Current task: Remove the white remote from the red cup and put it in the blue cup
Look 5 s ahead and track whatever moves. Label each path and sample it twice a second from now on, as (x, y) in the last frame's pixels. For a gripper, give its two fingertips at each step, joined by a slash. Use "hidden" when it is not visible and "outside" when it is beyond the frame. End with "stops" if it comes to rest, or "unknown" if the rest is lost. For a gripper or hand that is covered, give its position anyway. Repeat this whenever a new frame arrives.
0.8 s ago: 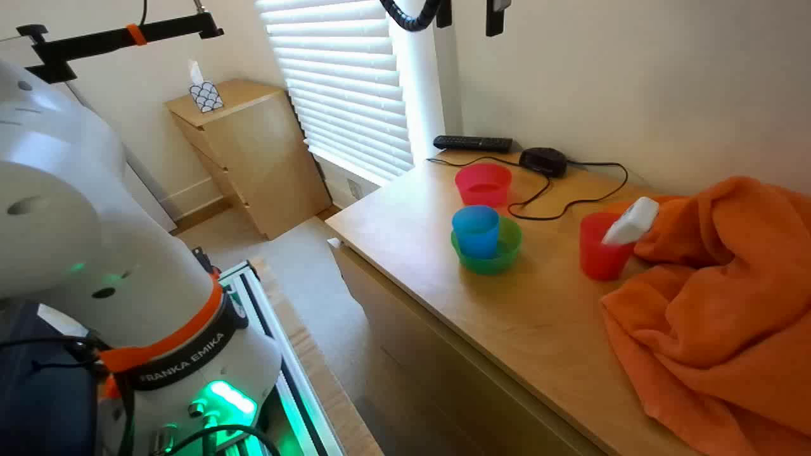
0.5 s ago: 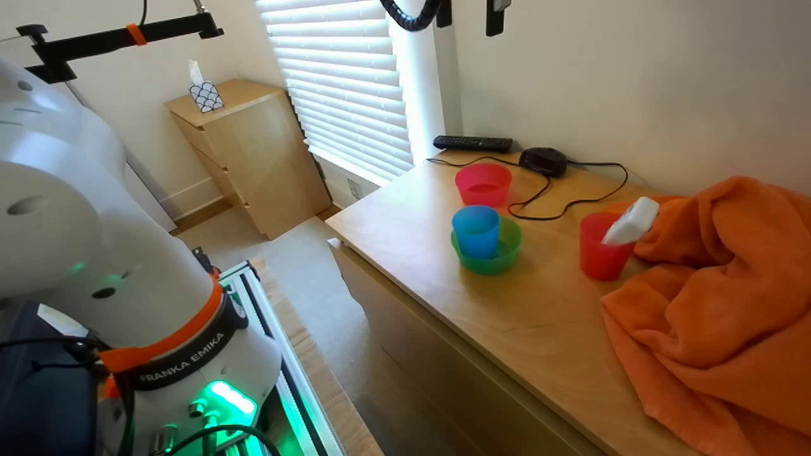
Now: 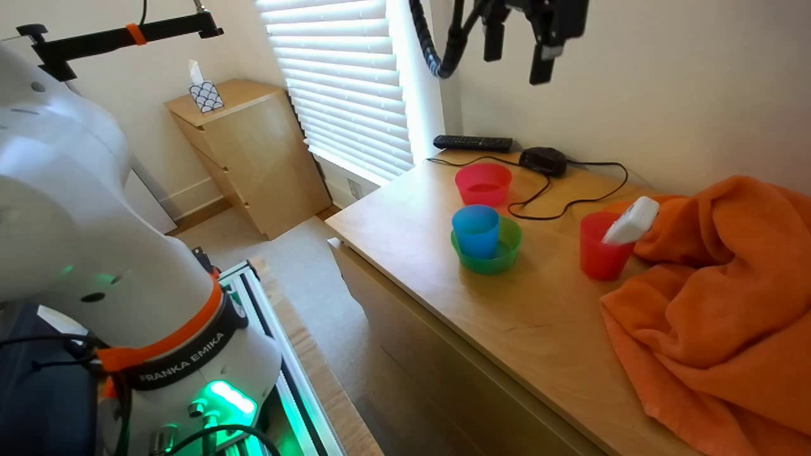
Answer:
white remote: (618, 232) (618, 232) (618, 232) (618, 232) (618, 232) (618, 232) (618, 232) (620, 233) (625, 227) (617, 184) (551, 132)
gripper: (540, 86)/(497, 64) (620, 209)/(579, 159) (657, 238)/(601, 191) (672, 230)/(620, 182) (675, 226)/(603, 187) (675, 219)/(598, 187) (667, 226)/(603, 201) (658, 244)/(615, 226) (657, 233)/(630, 222) (650, 184)/(621, 175) (577, 110)/(548, 107)

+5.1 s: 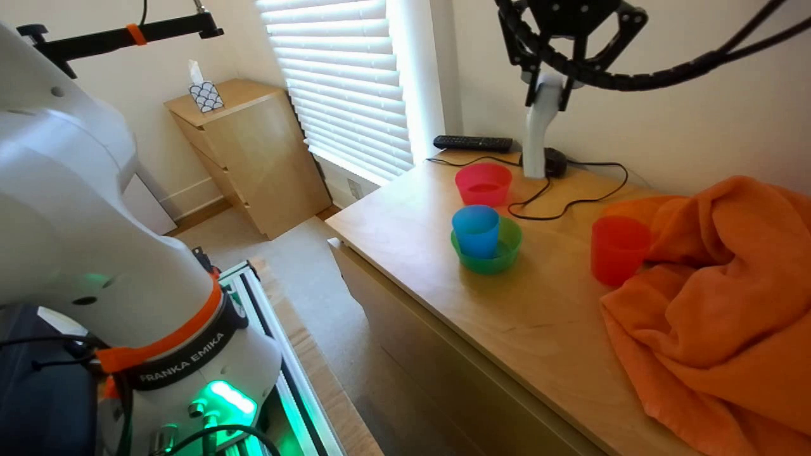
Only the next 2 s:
white remote: (539, 125) (469, 151) (487, 166) (481, 191) (480, 212)
gripper: (561, 109)/(533, 105) (485, 141)/(462, 133) (501, 160)/(480, 152) (496, 182)/(476, 173) (496, 202)/(476, 193)

